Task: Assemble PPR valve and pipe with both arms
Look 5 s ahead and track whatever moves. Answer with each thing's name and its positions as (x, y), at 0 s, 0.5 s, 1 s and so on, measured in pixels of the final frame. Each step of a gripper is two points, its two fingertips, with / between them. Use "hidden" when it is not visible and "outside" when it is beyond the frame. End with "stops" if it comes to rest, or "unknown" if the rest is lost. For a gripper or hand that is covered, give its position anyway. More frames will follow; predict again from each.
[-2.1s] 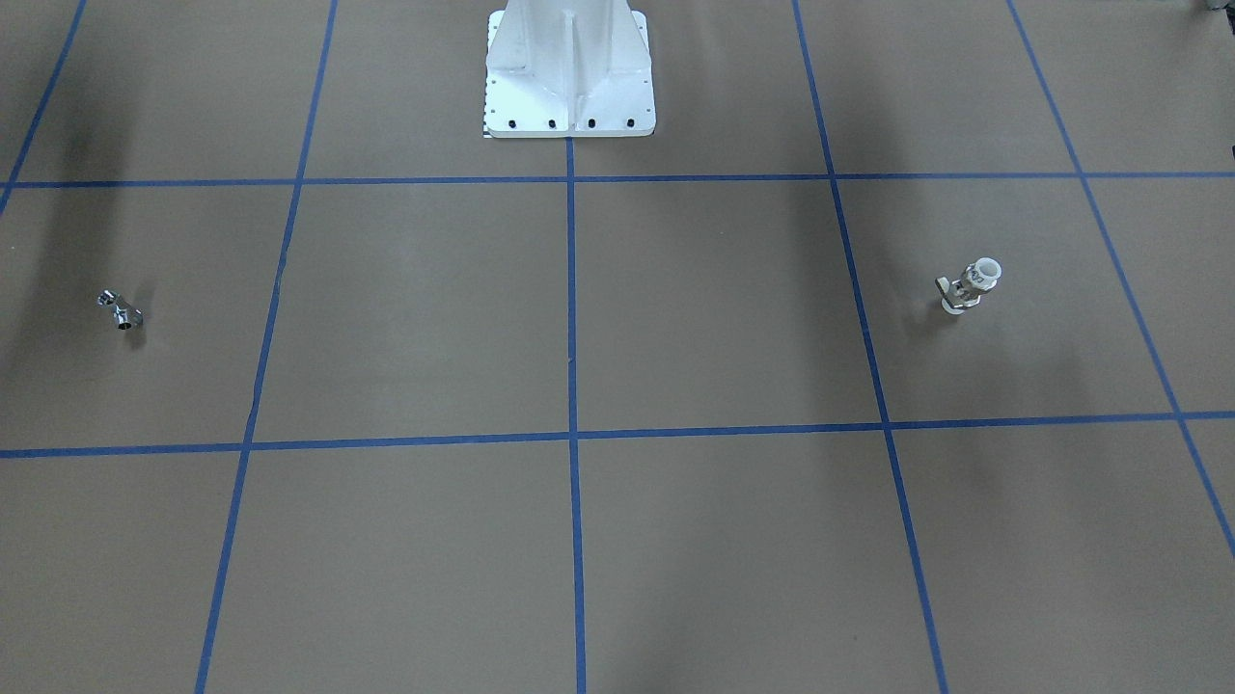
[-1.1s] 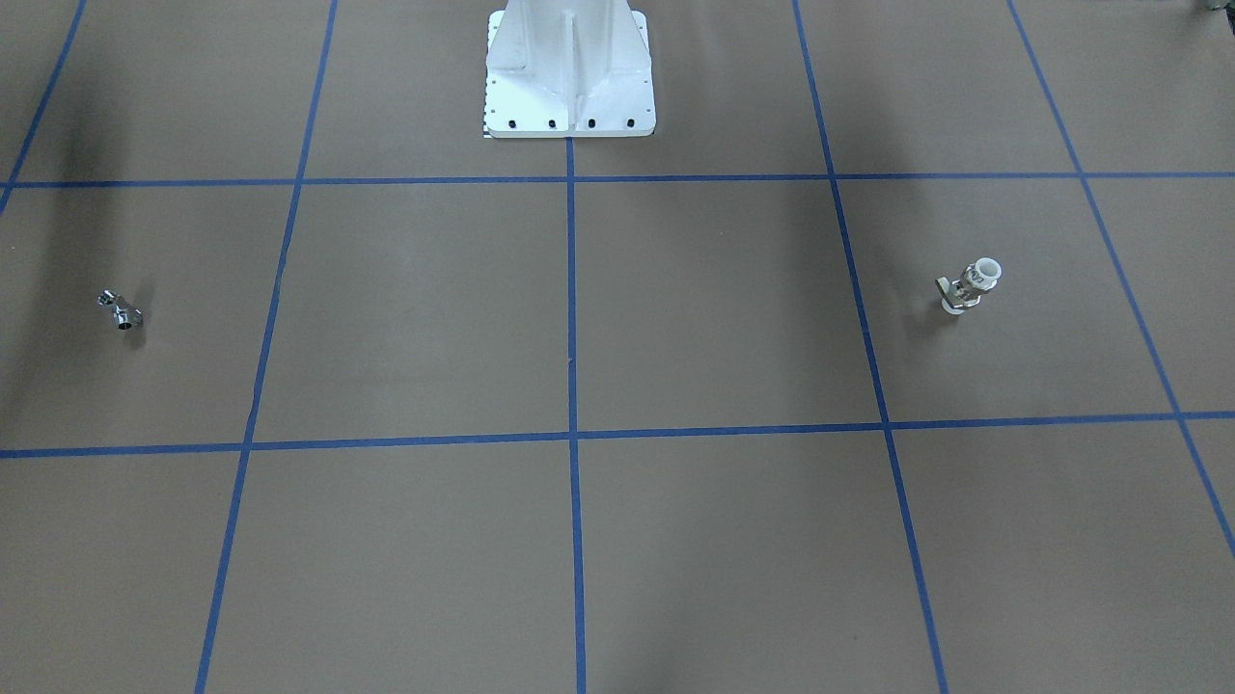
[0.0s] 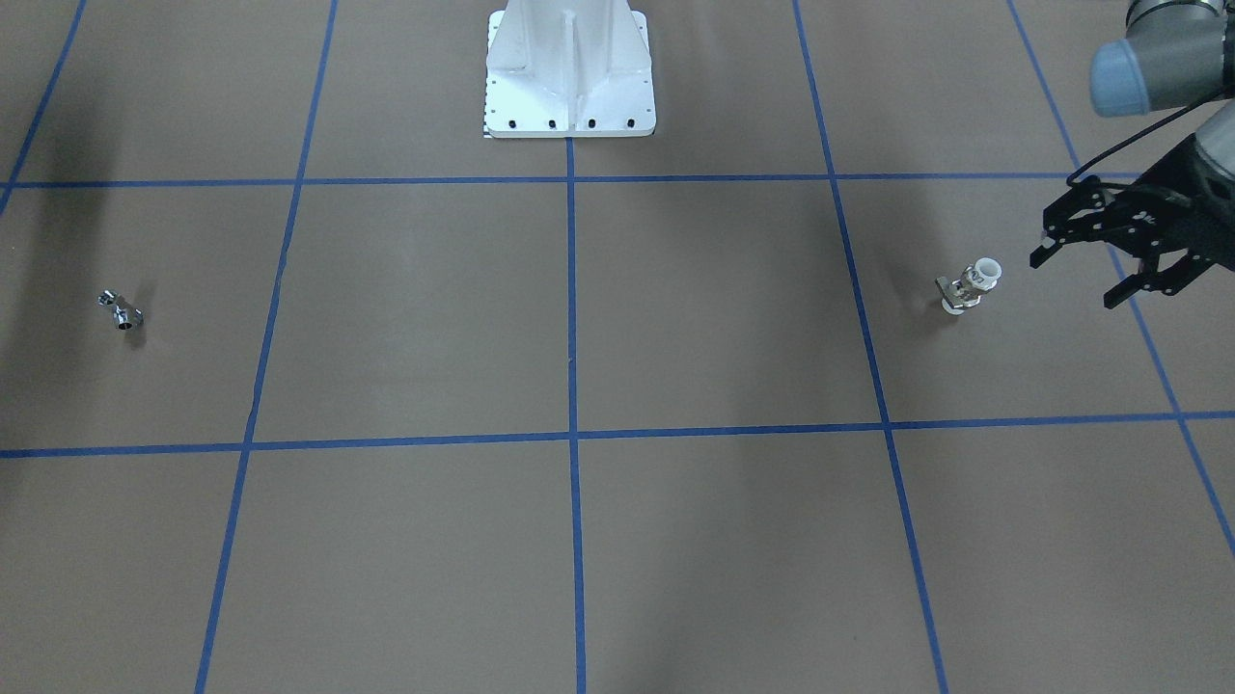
white PPR valve: (969, 287) (969, 287) (969, 287) (969, 287) (968, 287) (967, 286) (910, 280) (786, 267) (662, 255) (618, 279) (577, 303)
robot's left gripper: (1106, 303)/(1036, 264) (1039, 312)/(970, 289) (1025, 300)/(958, 282) (1013, 296)/(954, 279) (1003, 295)/(948, 278) (996, 294)/(945, 278) (976, 286)/(944, 275) (905, 272)/(871, 261) (693, 257)/(658, 251) (569, 291)/(534, 287) (568, 311)/(534, 305)

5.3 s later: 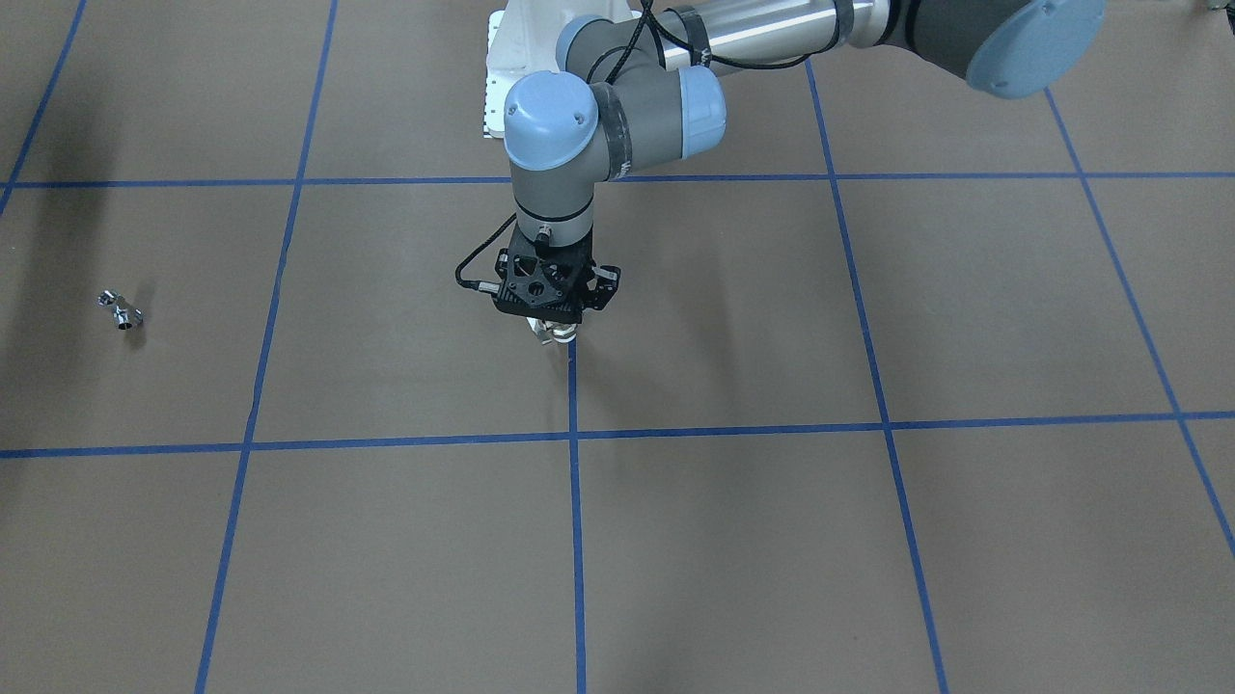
robot's left gripper: (575, 320)/(542, 314) (580, 325)/(547, 318) (581, 326)/(547, 320) (583, 329)/(547, 321) (596, 328)/(530, 313) (673, 294)/(599, 272) (961, 286)/(876, 252) (1204, 280)/(1110, 250) (1233, 286)/(1142, 258) stops
robot's right gripper: outside outside outside outside outside outside outside (40, 250)/outside (109, 252)/(29, 270) (122, 276)/(46, 294) (138, 296)/(64, 315)

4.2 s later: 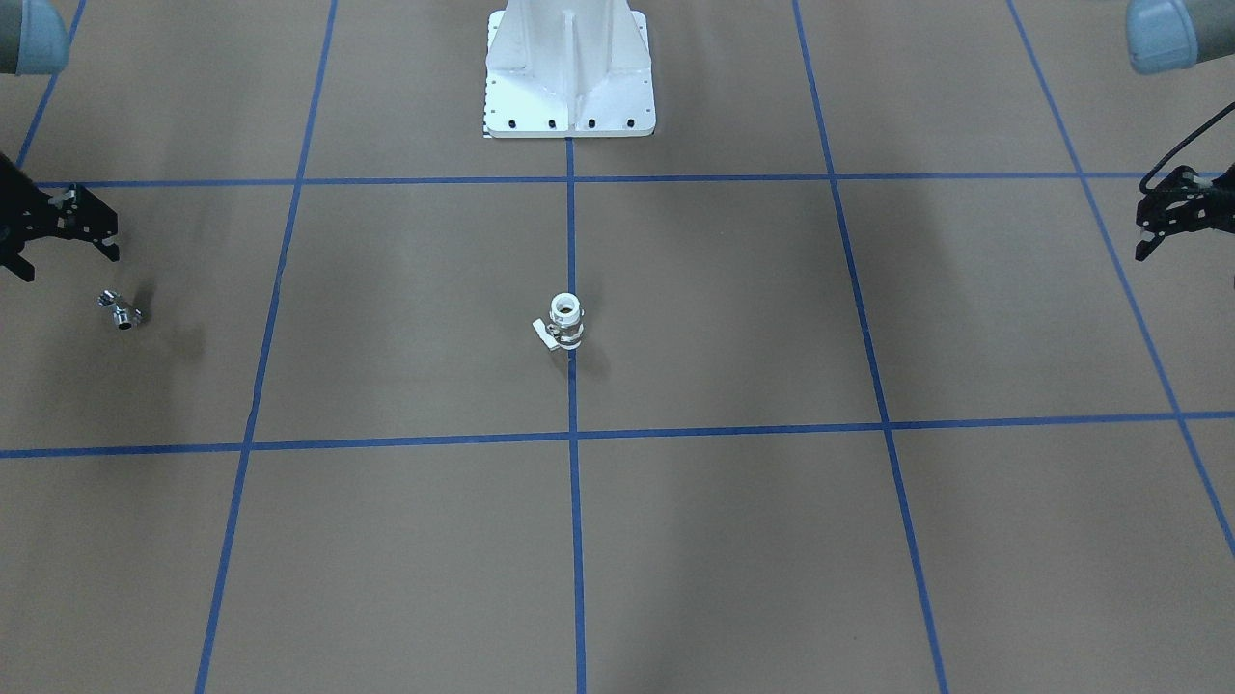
small chrome pipe fitting: (120, 308) (120, 308) (120, 308) (120, 308) (120, 308) (136, 311) (165, 314) (202, 317) (352, 301) (502, 286) (542, 288)
robot's left gripper: (1233, 286)/(1142, 259) (1233, 286)/(1142, 259) (1233, 286)/(1142, 259) (1233, 286)/(1142, 259) (1233, 286)/(1142, 258) (1233, 286)/(1142, 258) outside/(1152, 252) outside outside outside outside
robot's right gripper: (115, 259)/(37, 278) (126, 284)/(51, 302) (143, 297)/(70, 316) (149, 298)/(84, 315) (144, 302)/(101, 314) (136, 305)/(113, 311) (147, 304)/(123, 311) (221, 311)/(195, 316) (392, 281)/(366, 282) (529, 282)/(505, 276) (572, 287)/(549, 280)

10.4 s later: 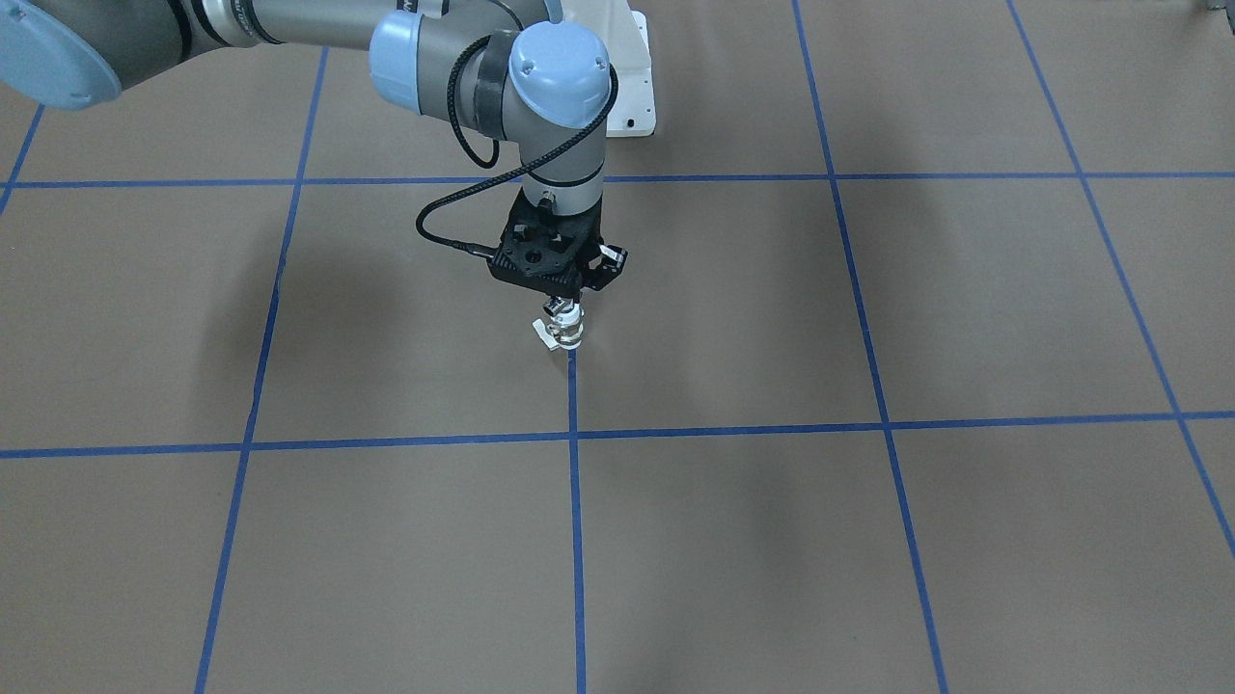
robot's left gripper: outside outside outside outside outside/(1229, 199) outside/(1226, 198) outside/(1228, 196) stops
robot's right gripper: (576, 302)/(554, 296) (579, 305)/(549, 297) (581, 307)/(546, 298) (594, 297)/(522, 279) (490, 288)/(410, 268) (229, 345)/(129, 338) outside outside outside outside outside

